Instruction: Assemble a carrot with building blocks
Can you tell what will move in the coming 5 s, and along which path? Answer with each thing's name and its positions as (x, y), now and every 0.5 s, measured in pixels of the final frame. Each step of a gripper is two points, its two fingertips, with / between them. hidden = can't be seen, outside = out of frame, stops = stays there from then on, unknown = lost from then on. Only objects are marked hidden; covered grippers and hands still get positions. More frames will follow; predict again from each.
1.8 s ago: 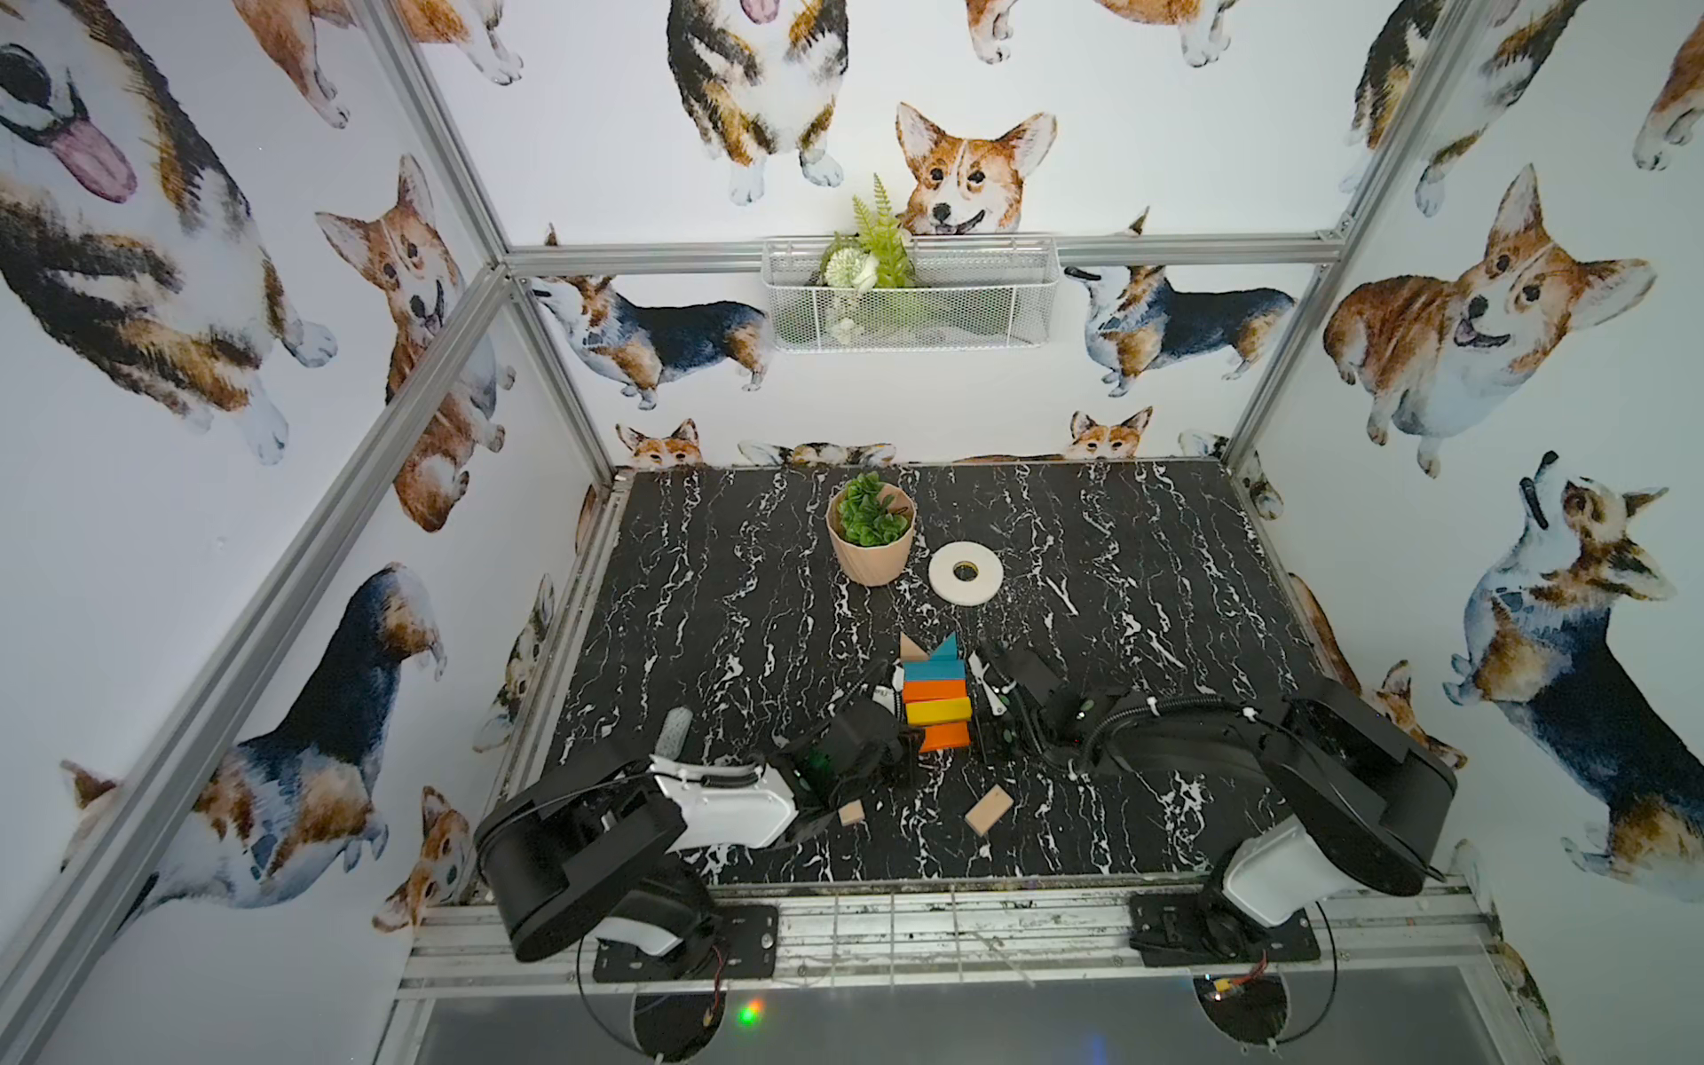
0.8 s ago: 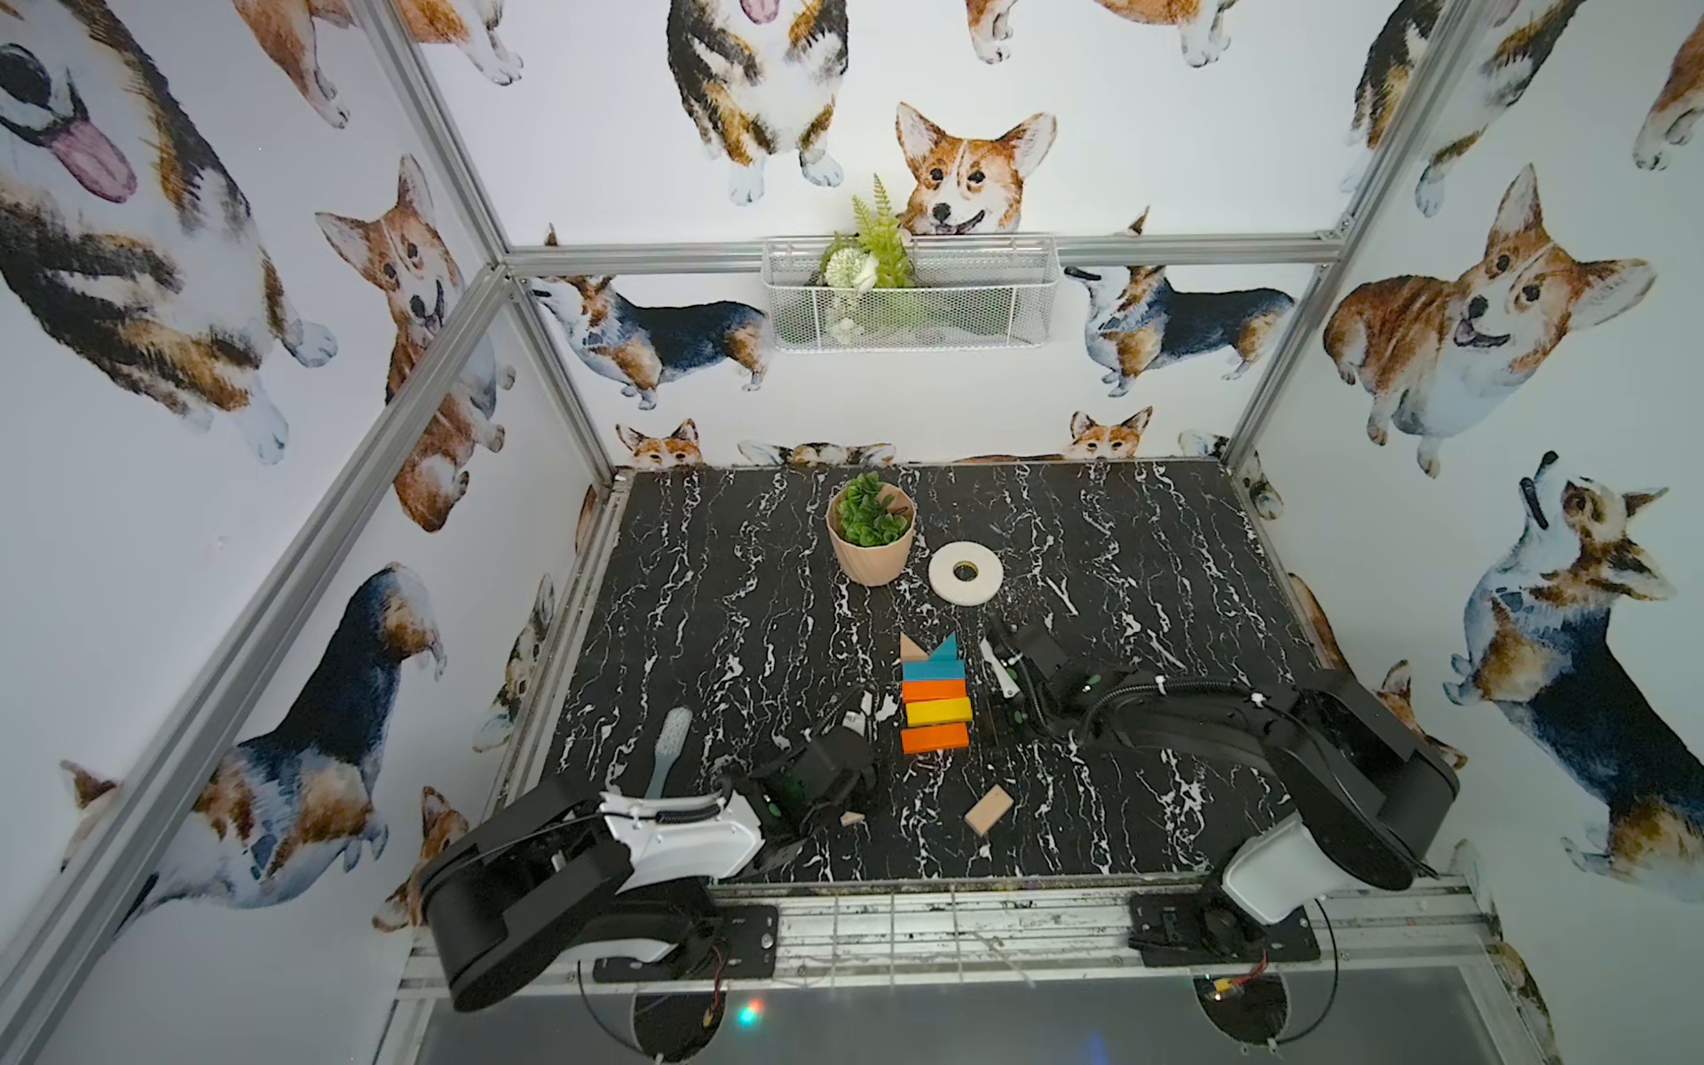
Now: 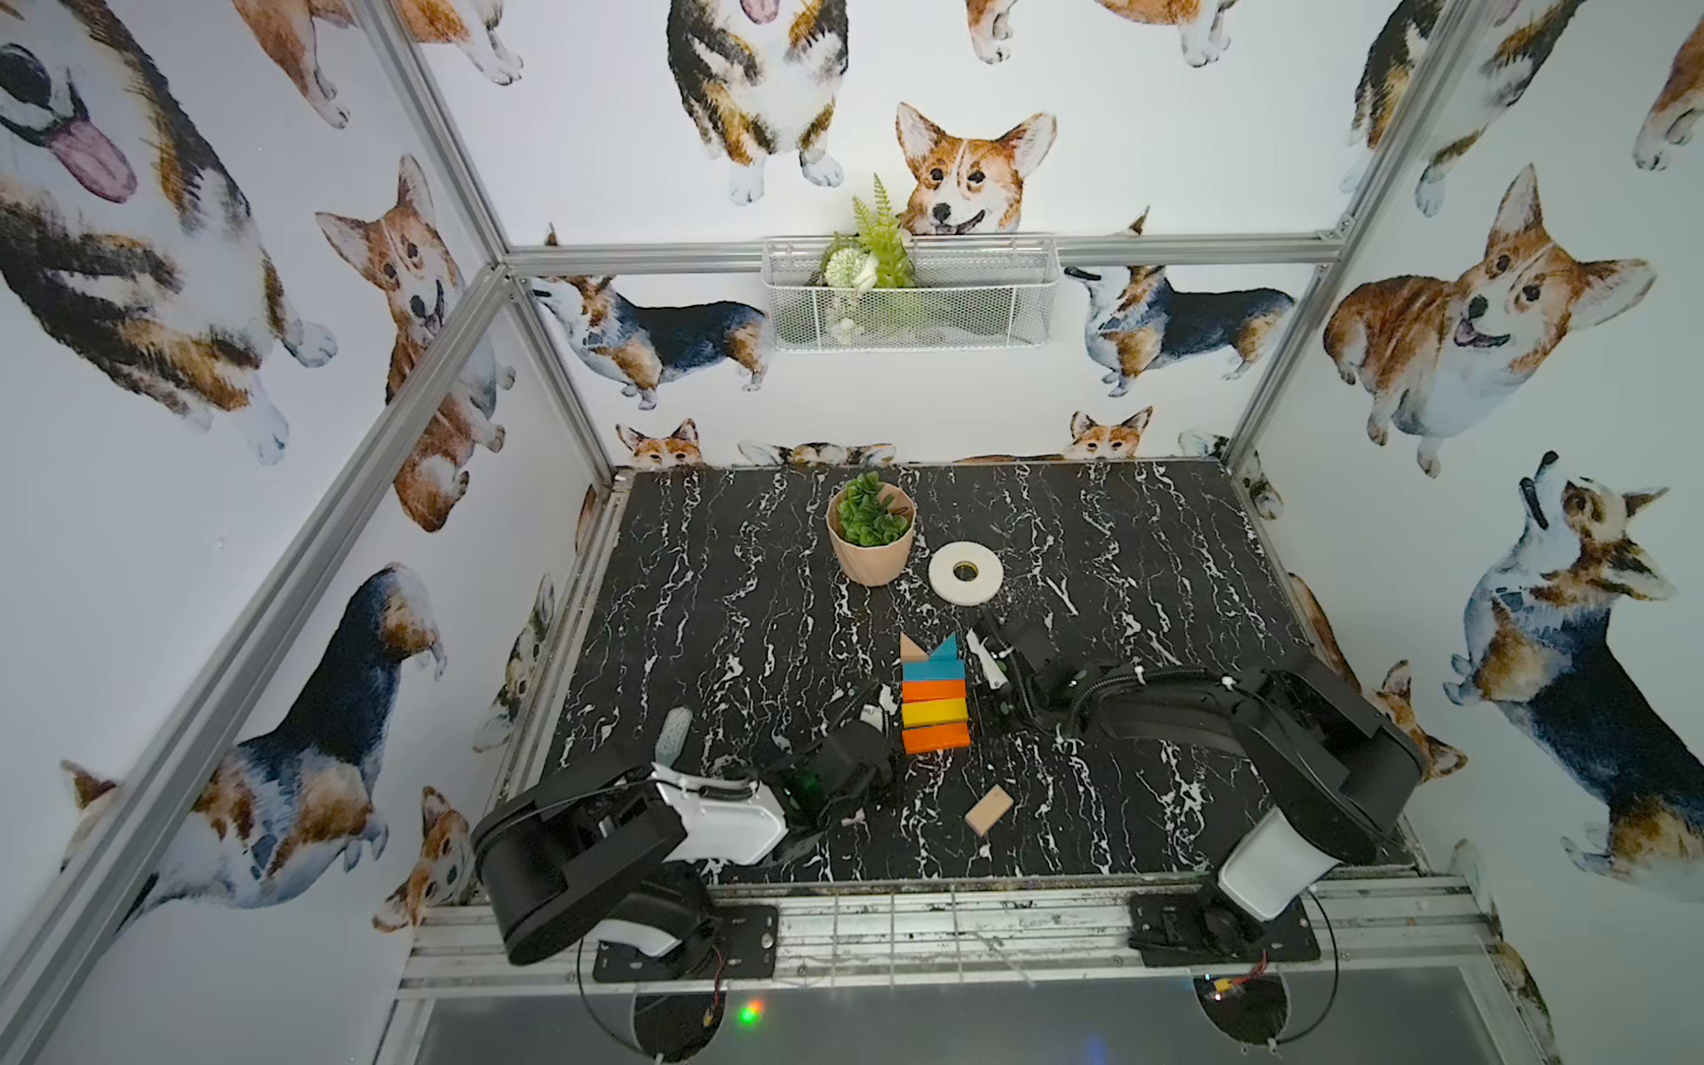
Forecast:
plain wooden block: (988, 809) (988, 809) (988, 809) (981, 805) (964, 780) (945, 761) stops
left gripper: (895, 759)/(903, 775) (890, 759)/(898, 775) (872, 776)/(880, 792) (857, 793)/(865, 807) (849, 799)/(857, 812) (849, 801)/(857, 815) (849, 801)/(857, 815) (842, 794)/(850, 808) stops
right gripper: (983, 716)/(977, 698) (1000, 734)/(995, 715) (1012, 797)/(1007, 779) (1000, 823)/(996, 804) (969, 804)/(969, 785) (956, 783)/(956, 764) (950, 777)/(950, 759) (950, 797)/(949, 779) (907, 835)/(904, 817) (874, 843)/(869, 824) (879, 837)/(873, 818)

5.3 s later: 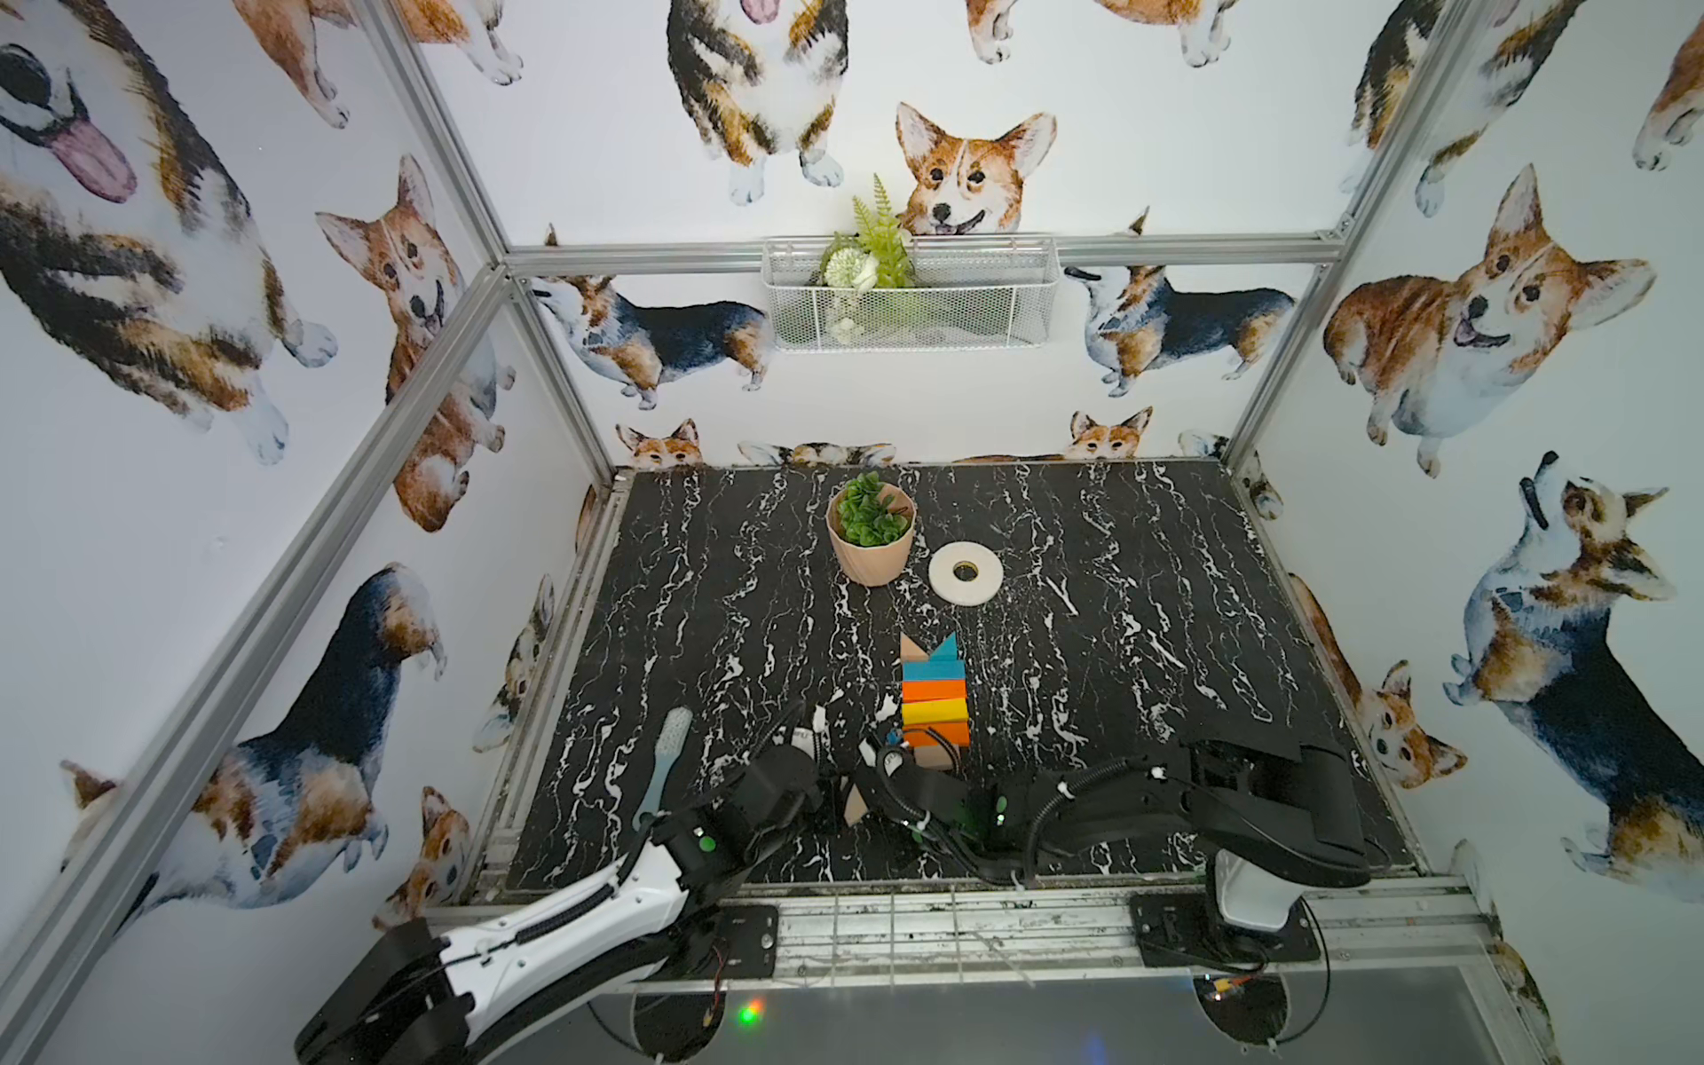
plain wooden block: (857, 801) (859, 800) (863, 799) (878, 800) (906, 800) (937, 797) (940, 799) (940, 796) (941, 789) stops
left gripper: (836, 796)/(844, 809) (837, 793)/(845, 807) (842, 796)/(850, 809) (857, 801)/(864, 814) (887, 801)/(893, 815) (918, 797)/(923, 811) (920, 799)/(925, 812) (919, 800)/(925, 813) (923, 801)/(928, 815) stops
right gripper: (881, 833)/(876, 815) (878, 835)/(873, 816) (886, 833)/(880, 814) (909, 827)/(905, 808) (936, 824)/(934, 805) (961, 818)/(958, 799) (964, 813)/(961, 795) stops

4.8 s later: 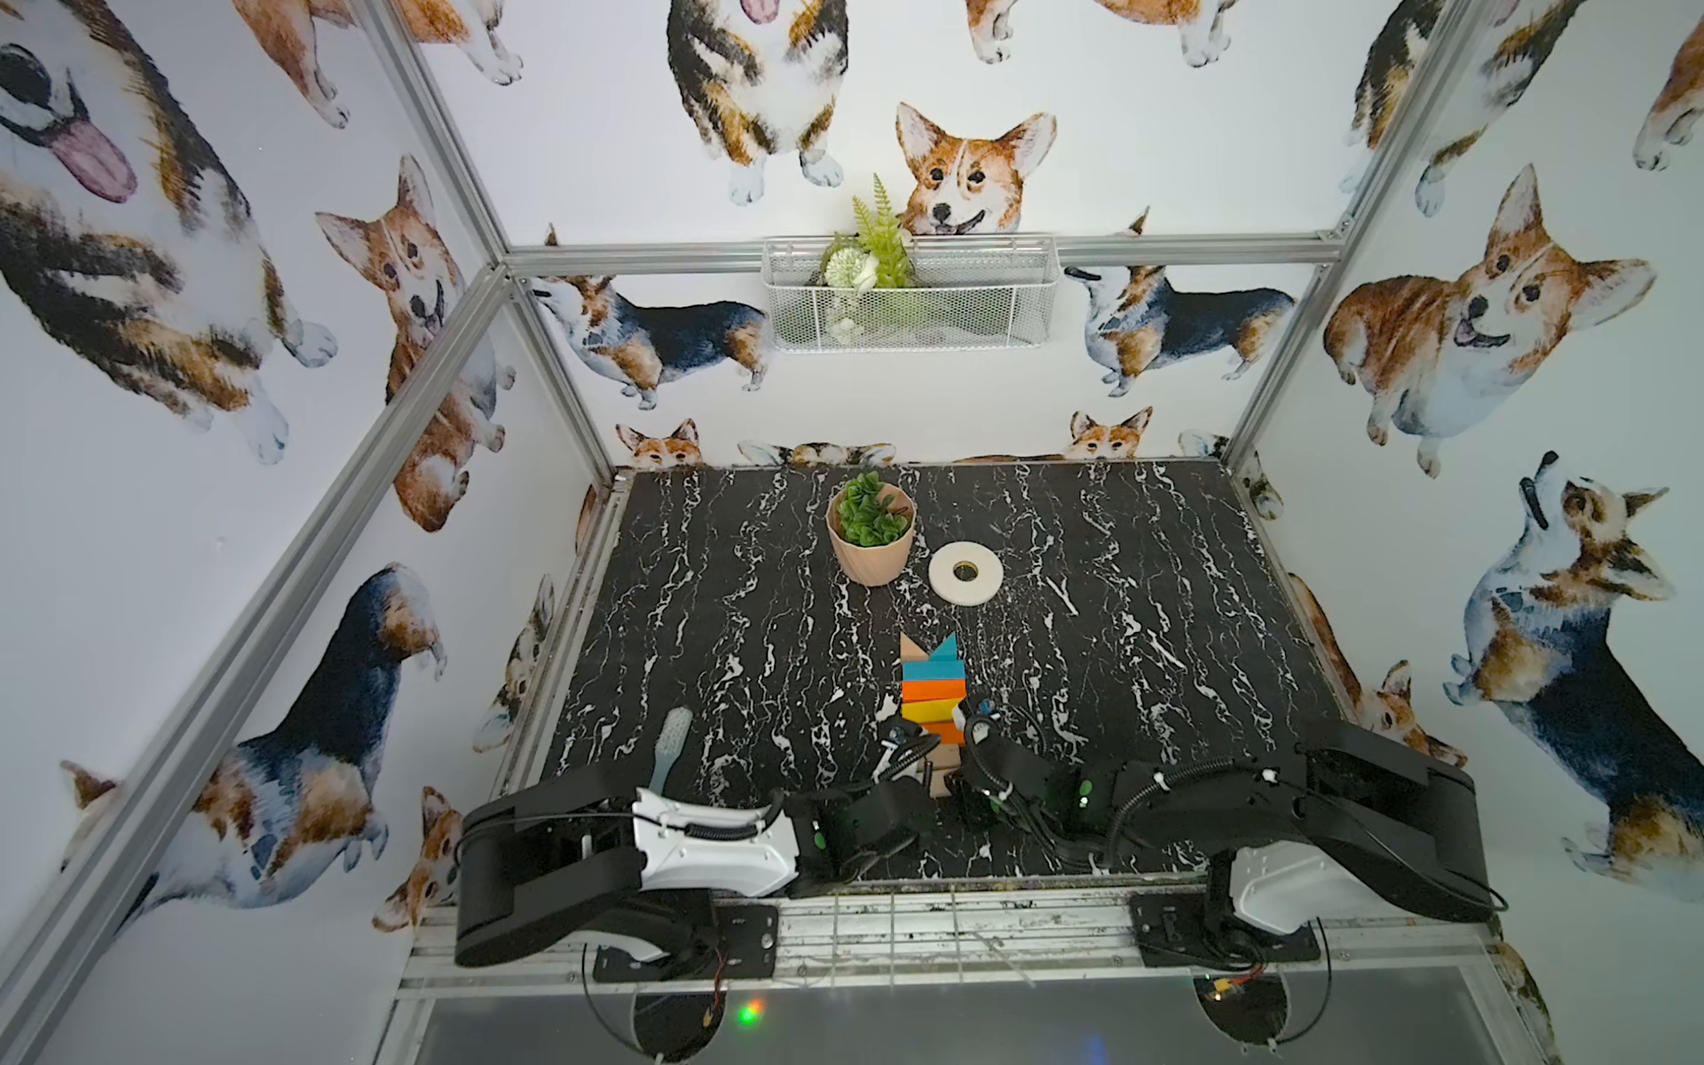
left gripper: (932, 796)/(937, 809) (934, 793)/(940, 807) (931, 792)/(937, 806) (928, 791)/(933, 805) (910, 792)/(915, 807) (894, 793)/(899, 809) (891, 794)/(897, 810) (878, 779)/(883, 795) (801, 661)/(804, 680) (764, 636)/(767, 657) (766, 651)/(769, 669)
right gripper: (961, 804)/(961, 785) (961, 801)/(961, 783) (964, 803)/(964, 784) (968, 804)/(968, 785) (977, 810)/(975, 791) (975, 813)/(974, 795) (960, 809)/(963, 791) (986, 792)/(986, 773) (1099, 679)/(1099, 657) (1132, 674)/(1132, 652) (1137, 657)/(1137, 636)

